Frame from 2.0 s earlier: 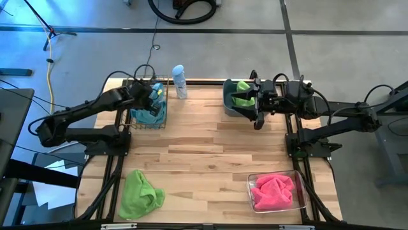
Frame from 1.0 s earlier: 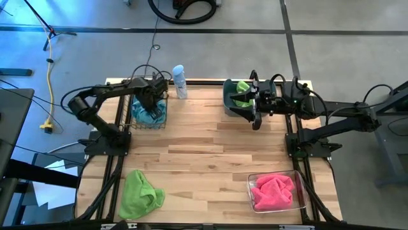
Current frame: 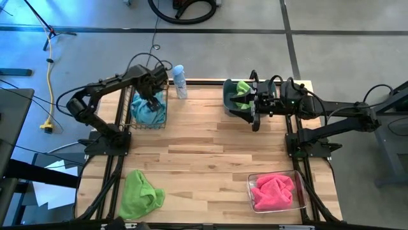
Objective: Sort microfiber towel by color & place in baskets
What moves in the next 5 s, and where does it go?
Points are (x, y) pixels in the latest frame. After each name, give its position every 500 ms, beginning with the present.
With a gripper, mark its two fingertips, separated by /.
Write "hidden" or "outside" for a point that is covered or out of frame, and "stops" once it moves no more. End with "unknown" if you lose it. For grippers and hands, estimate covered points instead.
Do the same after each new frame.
robot's left gripper: (146, 98)/(151, 105) (149, 86)/(156, 92) (154, 71)/(159, 78) (176, 92)/(175, 101) (177, 96)/(176, 106) (177, 127)/(177, 135) (166, 163)/(166, 173) (146, 189)/(146, 200) (141, 195)/(142, 206) (139, 190)/(139, 200) (143, 192)/(143, 193)
robot's right gripper: (229, 111)/(230, 101) (229, 111)/(230, 100) (230, 109)/(230, 97) (232, 99)/(232, 88) (232, 100)/(232, 89) (231, 101)/(232, 90) (231, 102)/(231, 91) (230, 105)/(231, 94) stops

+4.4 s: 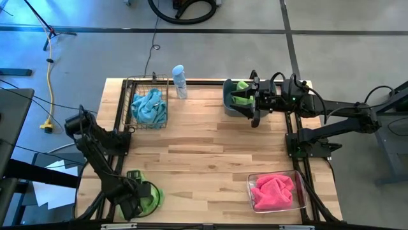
green microfiber towel: (140, 196) (145, 195) (147, 190) (164, 163) (182, 117) (194, 105) (200, 105) (204, 106) (209, 108) (211, 107) (212, 111)
robot's left gripper: (138, 189)/(138, 200) (141, 192)/(142, 194) (147, 186)/(147, 187) (158, 162)/(158, 162) (175, 113)/(175, 113) (188, 99)/(188, 99) (196, 100)/(196, 100) (199, 102)/(199, 102) (207, 106)/(207, 106) (207, 104)/(208, 106) (207, 102)/(208, 110)
robot's right gripper: (230, 106)/(231, 95) (230, 106)/(230, 95) (230, 106)/(230, 96) (230, 106)/(230, 96) (231, 105)/(230, 94) (231, 104)/(230, 92) (229, 110)/(228, 98) (219, 113)/(220, 100) (214, 115)/(215, 102) (215, 113)/(215, 105) (215, 110)/(215, 110)

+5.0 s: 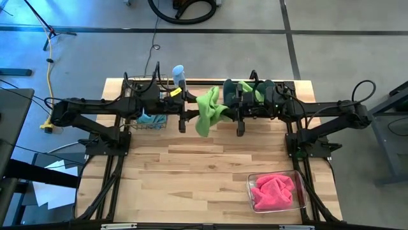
green microfiber towel: (212, 111) (215, 111) (253, 97) (244, 78) (249, 79) (249, 89) (251, 96) (250, 98) (250, 99) stops
robot's left gripper: (207, 102)/(208, 110) (186, 96)/(187, 104) (170, 89)/(173, 97) (172, 91)/(175, 99) stops
robot's right gripper: (215, 110)/(215, 110) (232, 96)/(232, 96) (254, 81)/(254, 81) (252, 55)/(252, 55) (251, 54)/(251, 54) (253, 69)/(253, 69) (261, 93)/(261, 93) (254, 96)/(254, 96) (246, 91)/(246, 91) (244, 96)/(244, 96) (243, 99)/(243, 99)

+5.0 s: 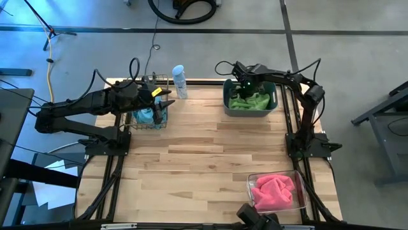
robot's left gripper: (171, 92)/(175, 100) (171, 93)/(174, 101) (171, 94)/(174, 102) (170, 95)/(173, 103) (170, 95)/(173, 102) (174, 92)/(177, 100) (178, 93)/(179, 101) (177, 107)/(177, 109) (167, 110)/(167, 110) (163, 116)/(163, 116) (163, 118)/(163, 118)
robot's right gripper: (243, 99)/(243, 99) (242, 99)/(245, 99) (240, 93)/(248, 90) (241, 78)/(249, 74) (241, 73)/(249, 68) (259, 71)/(267, 65) (258, 87)/(259, 84) (241, 99)/(241, 99) (251, 115)/(251, 115) (249, 124)/(249, 124) (256, 131)/(256, 131)

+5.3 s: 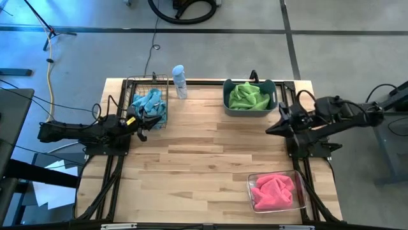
robot's right gripper: (265, 132)/(265, 132) (261, 131)/(261, 131) (271, 134)/(271, 134) (261, 140)/(261, 140) (258, 142)/(258, 142) stops

